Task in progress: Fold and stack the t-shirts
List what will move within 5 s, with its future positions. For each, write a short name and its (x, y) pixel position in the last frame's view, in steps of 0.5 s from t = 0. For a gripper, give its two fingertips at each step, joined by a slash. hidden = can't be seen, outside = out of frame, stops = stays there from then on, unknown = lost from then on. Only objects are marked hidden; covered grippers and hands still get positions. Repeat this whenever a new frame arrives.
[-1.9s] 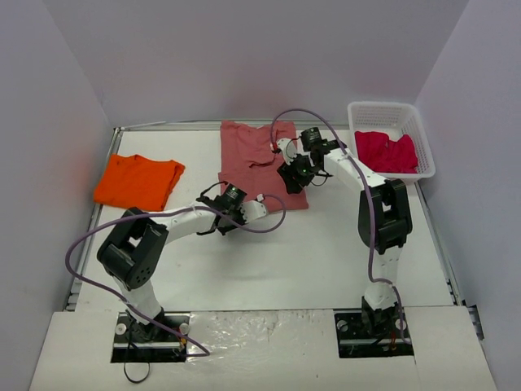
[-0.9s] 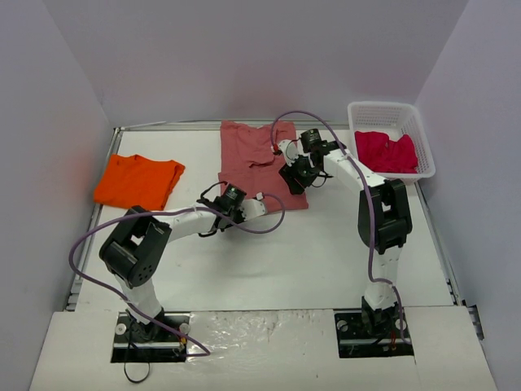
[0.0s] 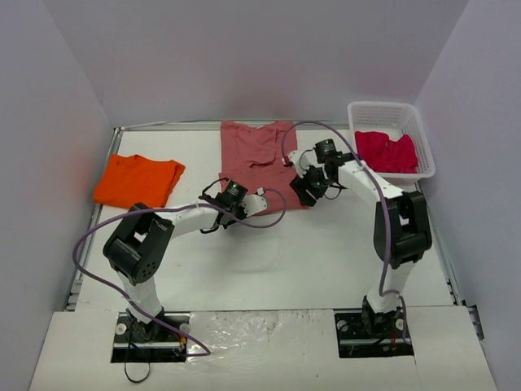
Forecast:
dusty pink t-shirt: (260, 168) (260, 168) (260, 168) (260, 168) (260, 168) (260, 168) (260, 170) (261, 178) (263, 192) (263, 203) (262, 205)
robot's left gripper: (228, 217)/(228, 217) (231, 221)/(231, 221) (229, 218)/(229, 218) (227, 217)/(227, 217) (224, 216)/(225, 219) (226, 211)/(226, 211) (226, 216)/(226, 216) (220, 222)/(220, 222) (218, 238)/(218, 238) (218, 258)/(218, 258) (221, 250)/(221, 250)
robot's right gripper: (301, 205)/(307, 195) (300, 211)/(304, 200) (296, 217)/(299, 209) (297, 211)/(297, 211) (297, 210)/(297, 210) (297, 210)/(297, 210) (298, 211)/(298, 211) (303, 218)/(303, 218) (304, 233)/(304, 233) (305, 251)/(305, 251) (303, 243)/(303, 243)

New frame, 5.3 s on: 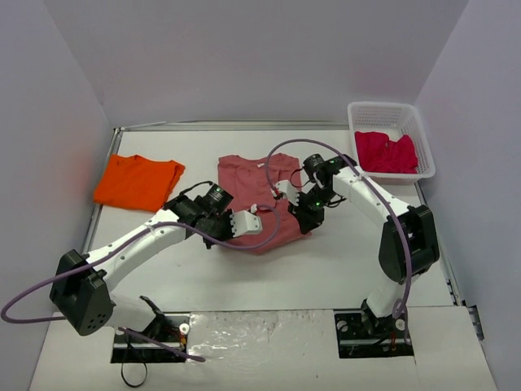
dusty pink t-shirt: (261, 203) (262, 195) (261, 187) (261, 186) (261, 185) (261, 184) stops
robot's left gripper: (220, 242)/(220, 242) (221, 215)/(221, 215) (219, 187)/(219, 187) (219, 176)/(219, 176) (220, 167)/(220, 167) (223, 163)/(223, 163) (222, 165)/(222, 165) (222, 169)/(222, 169) (216, 155)/(219, 160) (207, 135)/(209, 137) (194, 182)/(198, 184)
robot's right gripper: (302, 233)/(302, 233) (298, 200)/(298, 200) (298, 180)/(298, 180) (296, 169)/(296, 169) (295, 162)/(295, 162) (293, 161)/(293, 161) (290, 160)/(290, 160) (287, 164)/(291, 160) (287, 156)/(293, 150) (294, 129)/(294, 129) (265, 153)/(265, 153)

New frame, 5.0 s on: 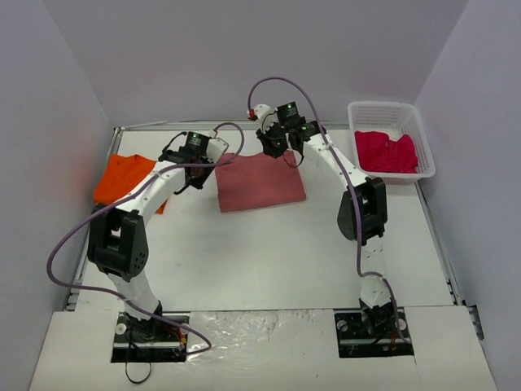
robot's left gripper: (194, 182)/(198, 184) (183, 180)/(187, 182) (178, 179)/(183, 181) (154, 177)/(161, 177) (149, 187)/(156, 187) (141, 187)/(148, 187) (143, 188)/(150, 188) (167, 190)/(173, 188) (191, 200)/(194, 197) (212, 187)/(216, 180) (214, 193)/(218, 182)
robot's right gripper: (265, 153)/(265, 153) (264, 179)/(264, 179) (261, 178)/(262, 178) (242, 196)/(245, 189) (234, 210)/(236, 196) (231, 217)/(233, 203) (231, 208)/(231, 208) (232, 192)/(232, 192) (234, 190)/(234, 190) (234, 193)/(234, 193) (234, 196)/(234, 196)

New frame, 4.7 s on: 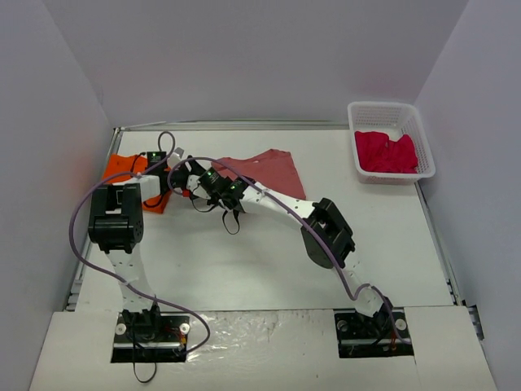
dusty pink t-shirt: (259, 182) (259, 182) (258, 183) (256, 184) (255, 186) (255, 186) (254, 186) (253, 186) (241, 185) (221, 182) (200, 179)
robot's left gripper: (214, 191)/(219, 181) (215, 194)/(220, 184) (218, 200)/(224, 189) (219, 198)/(225, 188) (221, 197)/(223, 192) (224, 193)/(224, 193) (221, 196)/(221, 196) (219, 195)/(219, 195) (211, 187)/(211, 186) (192, 170)/(193, 170) (171, 169)/(171, 169)
robot's right gripper: (234, 194)/(234, 194) (233, 194)/(233, 194) (231, 192)/(231, 192) (227, 196)/(227, 196) (227, 197)/(227, 197) (226, 198)/(226, 198) (222, 212)/(227, 188) (244, 163)/(257, 139) (295, 161)/(312, 142) (301, 175)/(318, 156) (298, 175)/(315, 157)

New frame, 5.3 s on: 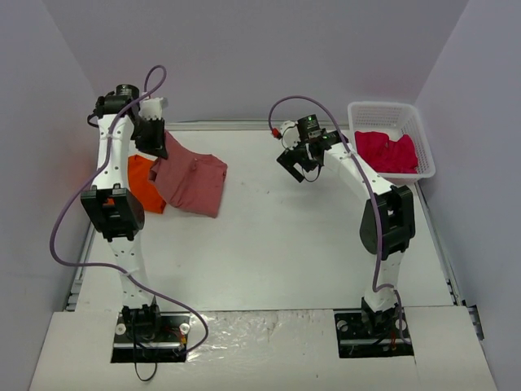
dusty pink t-shirt: (188, 178) (176, 175) (163, 173) (152, 172) (145, 177) (141, 185) (138, 187) (135, 188) stops
robot's left gripper: (166, 160)/(166, 160) (151, 153)/(151, 153) (136, 153)/(136, 153) (123, 151)/(123, 151) (114, 159)/(114, 159) (105, 174)/(106, 174) (98, 174)/(99, 174) (93, 180)/(93, 180) (98, 177)/(99, 177) (100, 177)/(100, 177) (80, 177)/(93, 182)
robot's right gripper: (297, 176)/(314, 158) (296, 181)/(313, 163) (291, 189)/(307, 169) (287, 194)/(302, 175) (287, 198)/(301, 178) (287, 203)/(301, 184) stops

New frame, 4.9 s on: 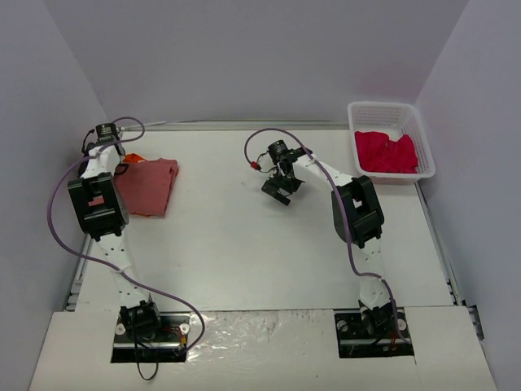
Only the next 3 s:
robot's left gripper: (81, 179)/(92, 183) (88, 167)/(102, 170) (128, 198)/(128, 198) (136, 196)/(136, 196) (144, 196)/(144, 196) (132, 168)/(141, 171) (119, 162)/(146, 165)
robot's right gripper: (288, 203)/(300, 183) (287, 203)/(300, 183) (287, 203)/(300, 183) (288, 203)/(300, 183) (288, 203)/(300, 183) (289, 202)/(302, 182) (322, 167)/(345, 153)

